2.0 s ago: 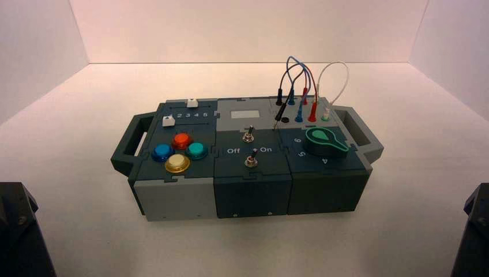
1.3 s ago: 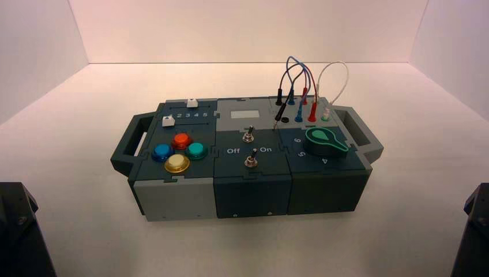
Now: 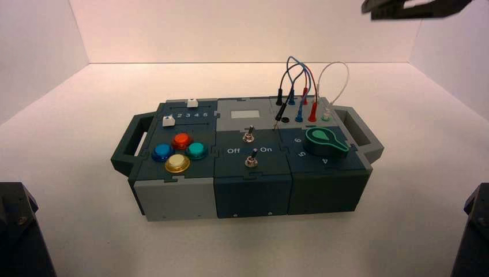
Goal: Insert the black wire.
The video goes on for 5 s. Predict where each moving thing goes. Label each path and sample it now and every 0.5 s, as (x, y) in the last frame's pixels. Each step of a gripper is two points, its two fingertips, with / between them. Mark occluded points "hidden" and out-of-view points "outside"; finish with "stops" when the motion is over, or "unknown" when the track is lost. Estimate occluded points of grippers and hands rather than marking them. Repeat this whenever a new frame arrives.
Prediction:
robot's left gripper: outside outside outside (168, 32)/(168, 32) (161, 61)/(161, 61) (161, 62)/(161, 62) (163, 63)/(163, 63) stops
robot's right gripper: outside/(398, 10) (350, 16)/(377, 49) (321, 51)/(353, 73) (295, 75)/(329, 91) (275, 93)/(315, 108) (269, 104)/(308, 116) (262, 107)/(302, 118) (258, 112)/(297, 122) (256, 110)/(295, 120) (262, 108)/(300, 118) (266, 108)/(298, 117)

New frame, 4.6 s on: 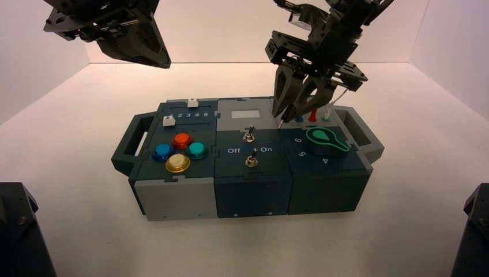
black wire plug: (287, 113) (287, 111) (287, 109) (287, 106) (287, 102) (287, 98) (285, 96) (281, 99) (282, 104) stops
robot's left gripper: (164, 63)/(165, 63) (167, 64)/(167, 64) (167, 66)/(167, 66) (168, 62)/(169, 62) (170, 61)/(171, 61) (171, 61)/(171, 61) (179, 60)/(179, 60) (184, 56)/(184, 56) (186, 53)/(187, 53) (188, 54)/(188, 54) (191, 49)/(191, 49)
robot's right gripper: (263, 108)/(301, 118) (270, 109)/(296, 116) (279, 114)/(288, 116) (279, 101)/(288, 103) (275, 92)/(284, 93) (281, 90)/(289, 90) (279, 90)/(287, 89) (271, 95)/(279, 92) (274, 101)/(281, 98) stops

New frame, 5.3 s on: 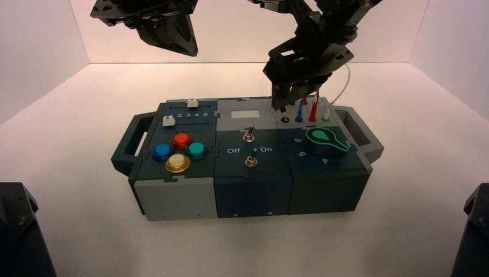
robot's left gripper: (194, 50)/(194, 50) (196, 47)/(196, 47) (198, 46)/(198, 46) (198, 46)/(199, 46) (200, 42)/(200, 42) (200, 41)/(201, 41) (203, 37)/(203, 37) (206, 37)/(206, 37) (209, 37)/(209, 37) (212, 35)/(212, 35) (214, 38)/(214, 38)

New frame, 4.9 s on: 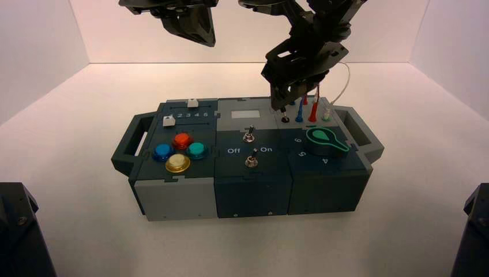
robot's left gripper: (213, 39)/(213, 39) (215, 40)/(215, 40) (215, 41)/(215, 41) (218, 41)/(218, 41) (219, 40)/(219, 40) (220, 41)/(220, 41) (221, 40)/(221, 40) stops

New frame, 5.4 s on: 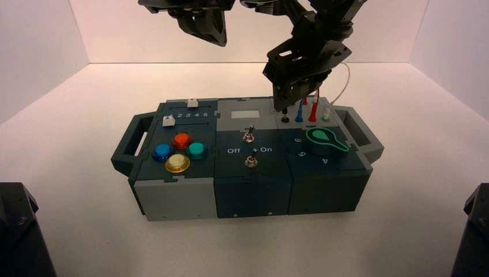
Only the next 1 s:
robot's right gripper: (275, 108)/(282, 105) (278, 115)/(284, 112) (275, 120)/(282, 117)

